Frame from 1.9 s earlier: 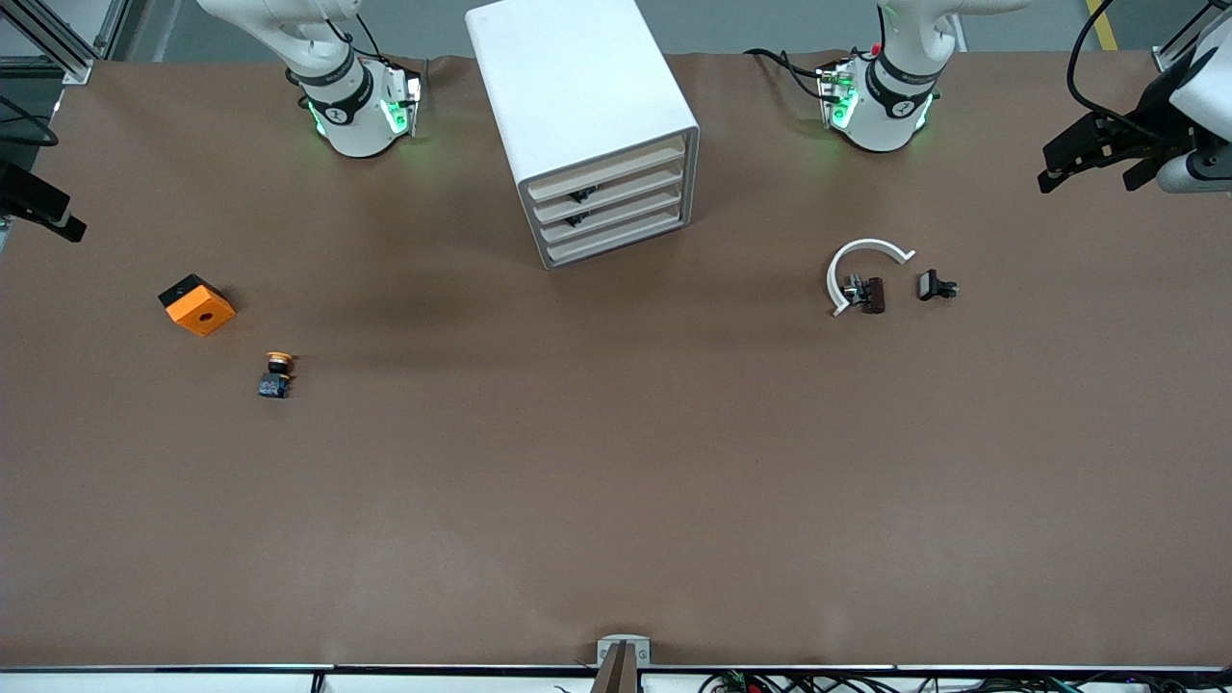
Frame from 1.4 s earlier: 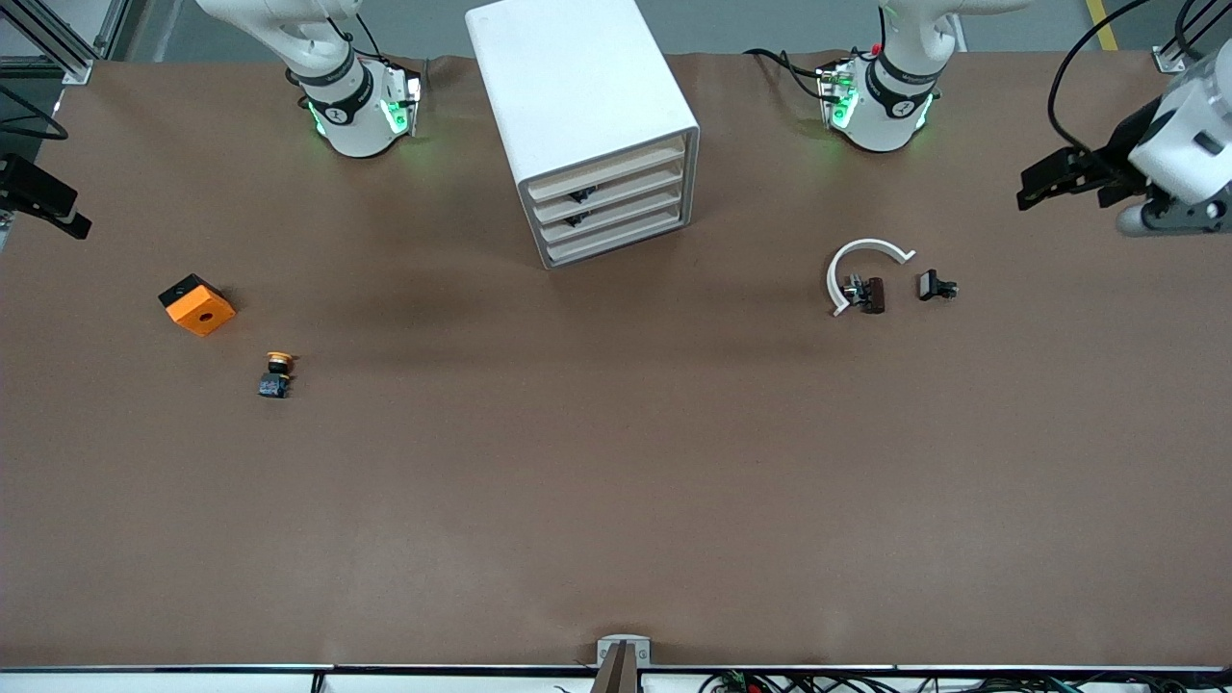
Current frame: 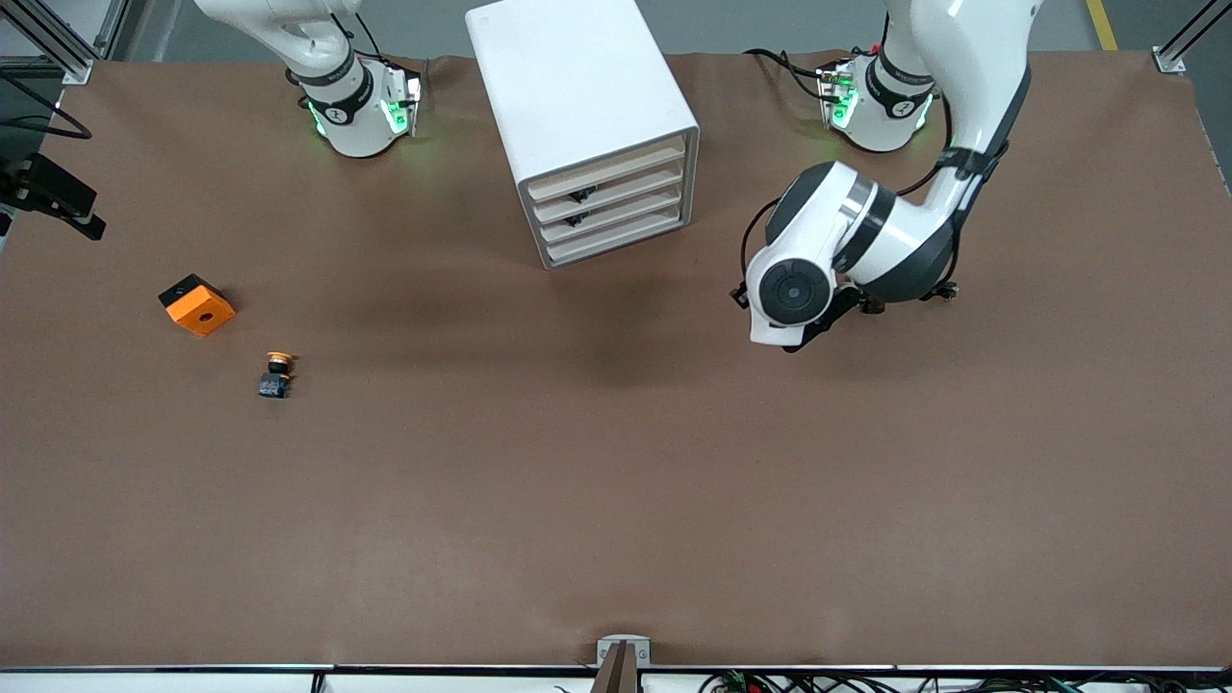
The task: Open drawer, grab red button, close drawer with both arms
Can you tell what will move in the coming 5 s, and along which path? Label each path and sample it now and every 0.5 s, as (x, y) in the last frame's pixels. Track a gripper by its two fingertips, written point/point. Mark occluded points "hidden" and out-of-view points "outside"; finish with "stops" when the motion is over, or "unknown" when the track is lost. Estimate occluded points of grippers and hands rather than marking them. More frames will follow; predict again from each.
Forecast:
white drawer: (595, 150) (595, 150) (595, 150) (595, 150) (595, 150) (595, 150) (595, 150) (595, 150) (602, 170) (617, 200) (621, 212)
red button with black base: (589, 185) (589, 185) (589, 185) (589, 185) (589, 185) (589, 185) (589, 185) (589, 185) (596, 201) (613, 231) (617, 243)
robot's left gripper: (749, 282)/(792, 245) (714, 277)/(735, 229) (687, 272)/(691, 226) (671, 246)/(671, 210) (667, 200)/(667, 180) (664, 186)/(663, 168) (659, 175)/(658, 170) (659, 176)/(658, 171) (668, 196)/(667, 191) (684, 226)/(684, 221) (696, 245)/(696, 240)
robot's right gripper: (10, 229)/(99, 233) outside/(80, 234) outside/(81, 234) (3, 224)/(83, 231) (1, 221)/(82, 229) outside/(82, 229) outside/(83, 230) outside/(83, 230) (3, 222)/(85, 229) (3, 223)/(85, 230) (82, 274)/(156, 278)

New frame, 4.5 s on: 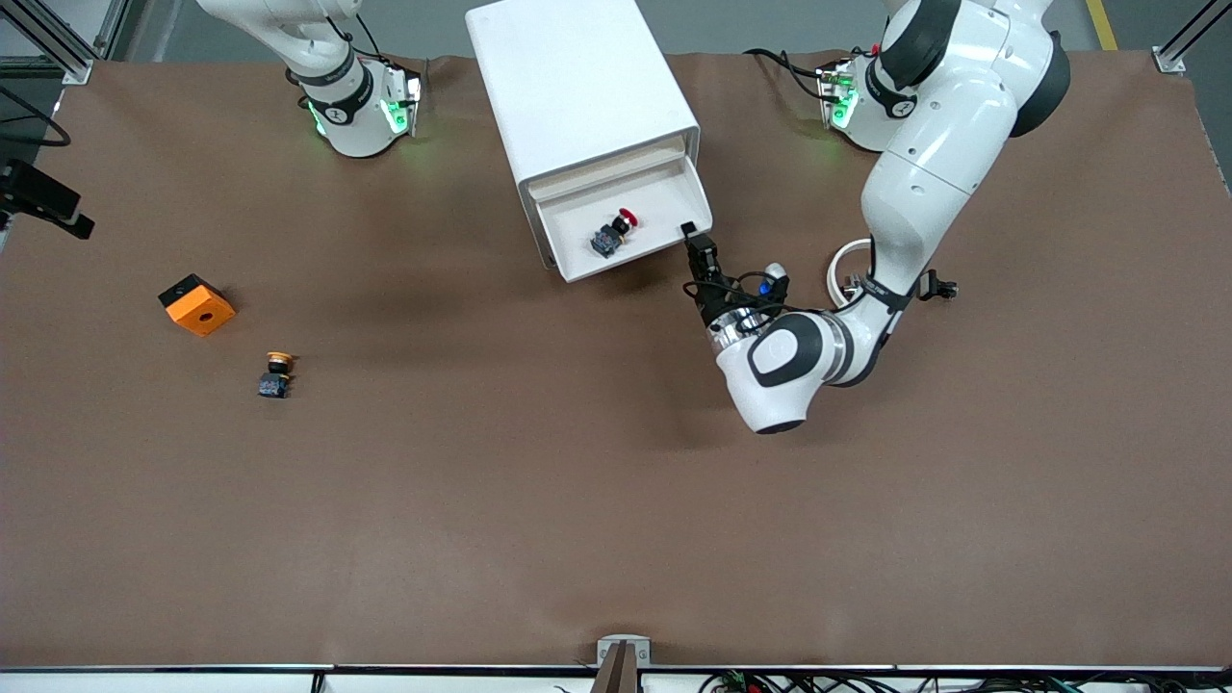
robot's left gripper: (685, 228)/(685, 223) (696, 245)/(696, 240) (697, 250)/(697, 242) (703, 267)/(704, 240) (707, 278)/(714, 242) (723, 278)/(748, 230) (735, 273)/(781, 230) (742, 276)/(796, 240) (880, 252)/(945, 233) (993, 243)/(1063, 240) (1024, 226)/(1094, 224)
robot's right gripper: (6, 225)/(88, 231) (86, 276)/(159, 279) (112, 283)/(184, 285) (255, 240)/(318, 261) (410, 207)/(467, 241) (552, 196)/(601, 231) (585, 222)/(629, 256) (587, 245)/(630, 275) (590, 249)/(633, 278) stops

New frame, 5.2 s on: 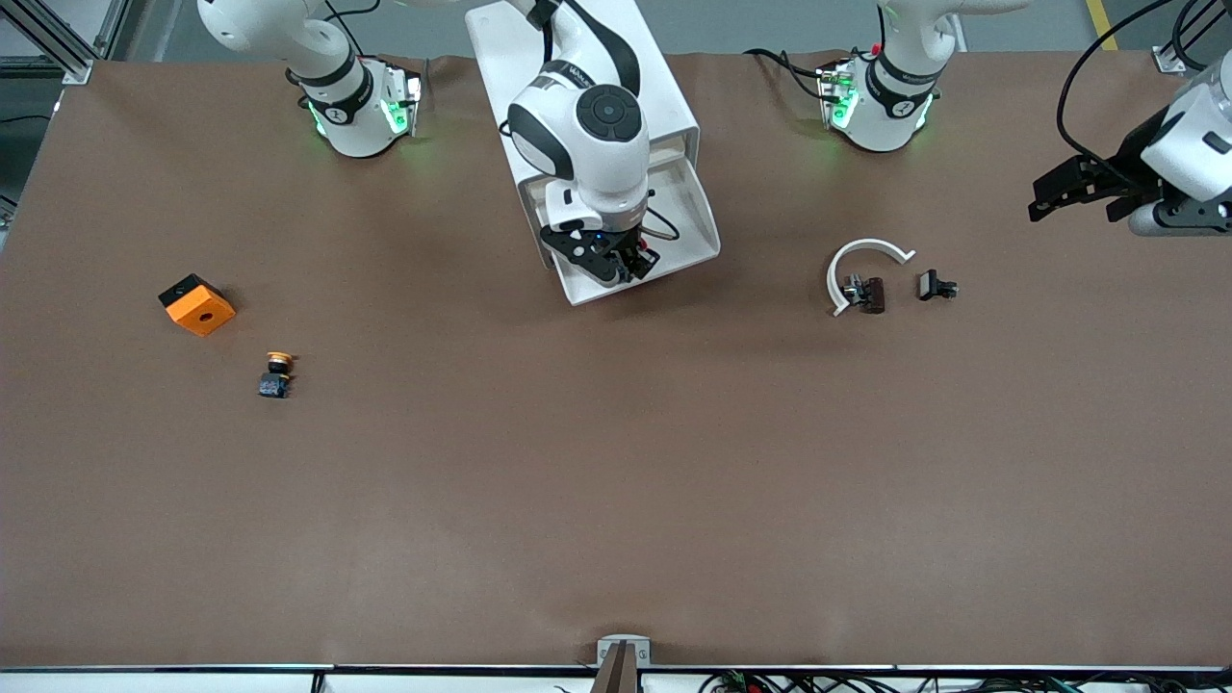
white drawer: (626, 225) (626, 225) (626, 225) (626, 225) (626, 225) (626, 225) (626, 225) (626, 225) (624, 223) (622, 220) (607, 184)
red button with black base: (622, 256) (624, 256) (534, 288) (401, 338) (318, 383) (320, 384) stops
robot's left gripper: (1033, 217)/(1104, 216) (1012, 206)/(1089, 210) (1019, 204)/(1099, 209) (1011, 203)/(1092, 209) (973, 224)/(1048, 228) (811, 300)/(874, 299) (716, 336)/(771, 330) (659, 321)/(711, 312) (638, 312)/(689, 300) (620, 295)/(669, 281) (598, 266)/(645, 246)
robot's right gripper: (605, 259)/(631, 276) (605, 265)/(624, 278) (519, 289)/(542, 302) (382, 353)/(407, 360) (303, 401)/(327, 403) (306, 402)/(329, 405) (303, 404)/(324, 407) (311, 397)/(332, 400) (314, 396)/(334, 398) stops

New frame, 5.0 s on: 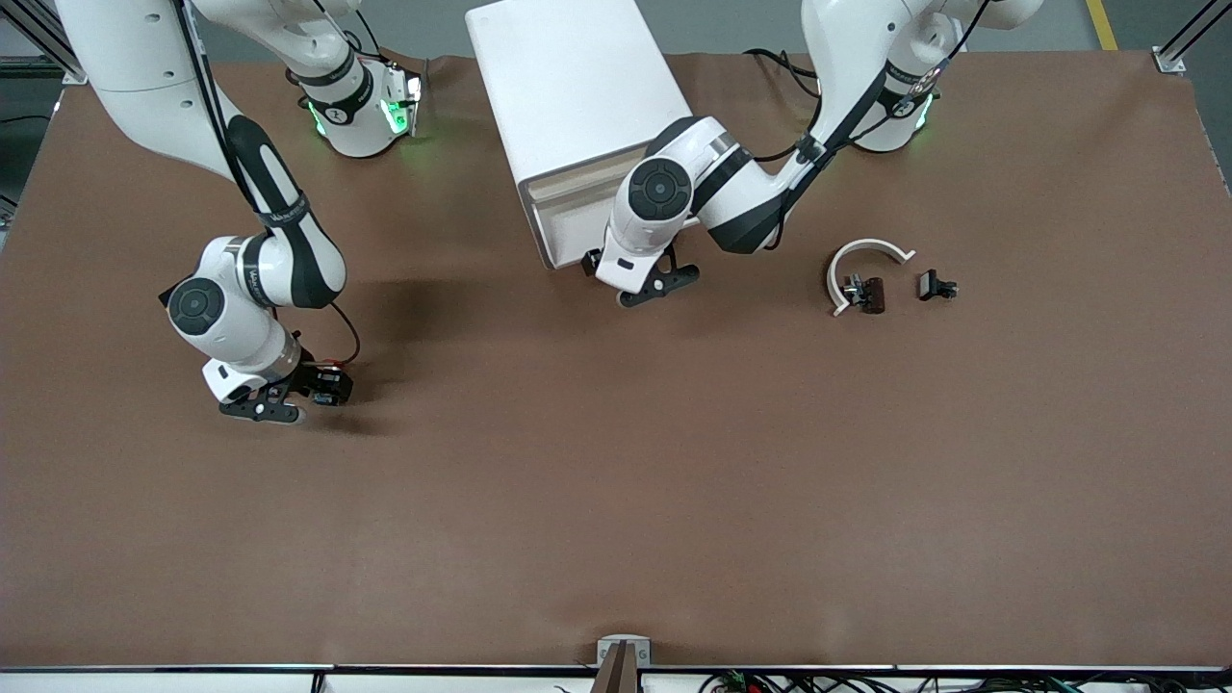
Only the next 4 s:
white drawer: (608, 187) (597, 157) stops
robot's left gripper: (600, 268)/(647, 249) (587, 234)/(632, 211) (580, 227)/(624, 202) (595, 283)/(639, 254) (709, 310)/(757, 273) (888, 252)/(950, 233) (984, 235)/(1055, 230) (1017, 251)/(1095, 250) (1035, 214)/(1116, 213)
robot's right gripper: (307, 392)/(341, 396) (284, 398)/(333, 401) (245, 382)/(299, 384) (134, 321)/(197, 323) (26, 288)/(102, 286) outside/(79, 288) outside/(45, 276) outside/(44, 246) outside/(84, 238)

